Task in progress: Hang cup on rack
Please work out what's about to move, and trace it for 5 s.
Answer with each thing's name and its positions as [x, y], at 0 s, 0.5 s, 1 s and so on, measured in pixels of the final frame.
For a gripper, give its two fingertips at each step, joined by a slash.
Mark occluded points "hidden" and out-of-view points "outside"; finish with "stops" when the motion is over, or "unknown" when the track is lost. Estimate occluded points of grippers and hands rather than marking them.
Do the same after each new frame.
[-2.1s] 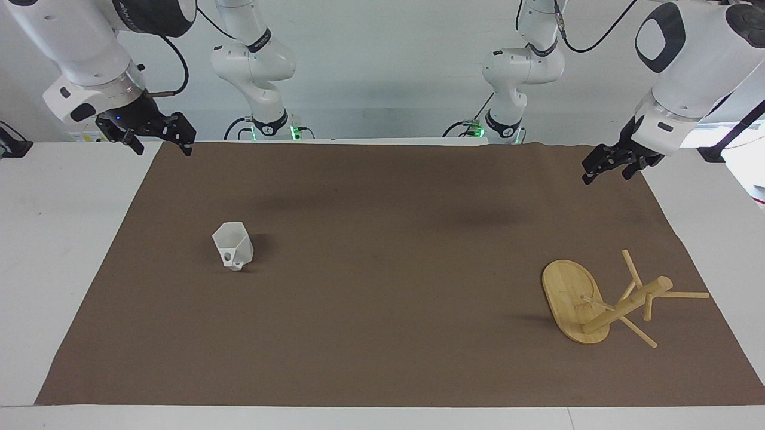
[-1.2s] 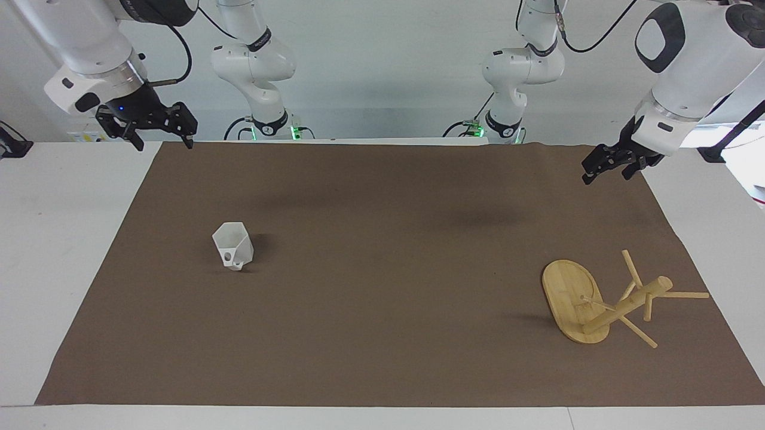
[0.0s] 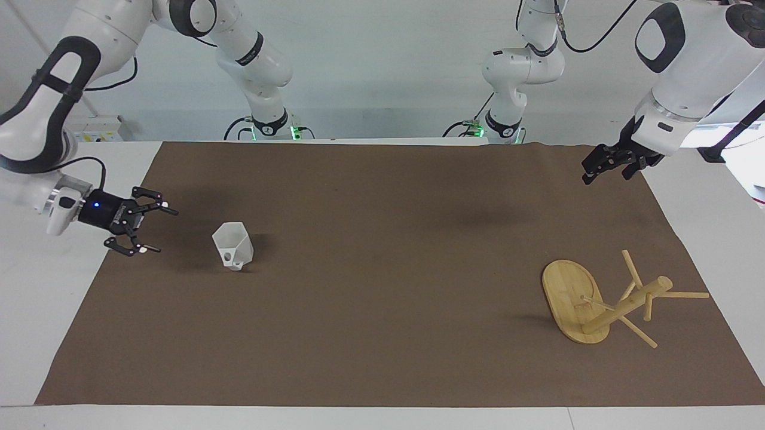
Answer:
white faceted cup: [233, 245] [233, 245] [233, 245] [233, 245] [235, 244] [254, 244] [310, 249] [383, 248] [433, 236] stops
robot's left gripper: [589, 180]/[626, 175] [589, 180]/[626, 175] [589, 180]/[626, 175] [589, 180]/[626, 175] [589, 180]/[626, 175] [591, 183]/[628, 178] [592, 183]/[629, 178] [596, 184]/[631, 177] [566, 189]/[600, 181] [504, 202]/[539, 197] [455, 223]/[486, 217]
robot's right gripper: [163, 251]/[179, 216] [207, 256]/[216, 226] [221, 256]/[230, 226] [233, 260]/[241, 231] [237, 259]/[245, 230] [254, 258]/[259, 233] [313, 265]/[316, 239] [397, 265]/[400, 237] [436, 252]/[436, 226] stops

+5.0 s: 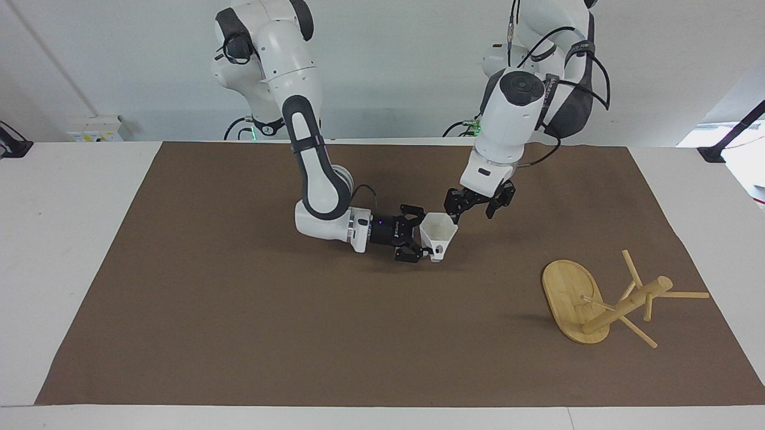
white faceted cup: [438, 235] [438, 235] [437, 236] [437, 238] [442, 245] [468, 256] [517, 261] [546, 270] [559, 277] [563, 281] [564, 283]
robot's left gripper: [456, 222]/[488, 217] [444, 230]/[467, 226] [452, 231]/[455, 231] [451, 233]/[454, 232] [456, 237]/[458, 236] [487, 250]/[489, 248] [530, 246]/[531, 245] [560, 252]/[561, 251] [569, 263]/[570, 262] [578, 265]/[579, 264] [581, 269]/[582, 268]
robot's right gripper: [439, 251]/[440, 224] [439, 251]/[440, 224] [439, 251]/[440, 225] [438, 252]/[440, 226] [404, 274]/[411, 242] [307, 288]/[315, 256] [229, 282]/[240, 251] [177, 254]/[203, 223] [156, 197]/[193, 176] [155, 158]/[195, 155] [165, 155]/[202, 162]

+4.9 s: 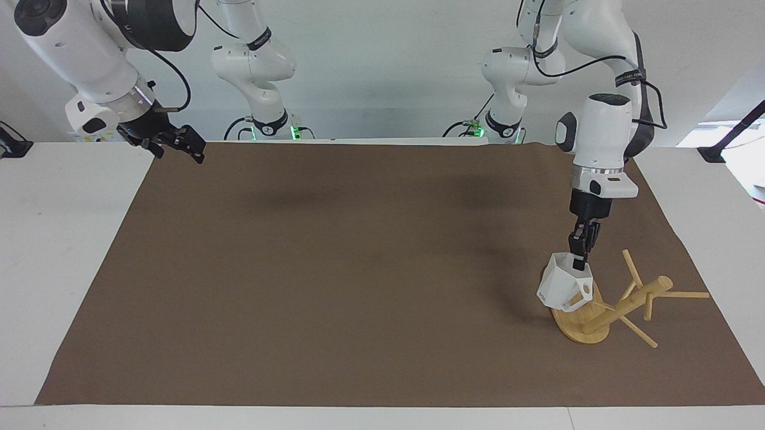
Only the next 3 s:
white faceted cup: [564, 283] [565, 284] [570, 288] [570, 289] [586, 321] [588, 318] [587, 313]
robot's left gripper: [581, 269]/[582, 268] [581, 270]/[582, 269] [586, 273]/[587, 272] [586, 274]/[587, 273] [590, 277]/[596, 269] [581, 274]/[594, 258] [577, 226]/[604, 209]

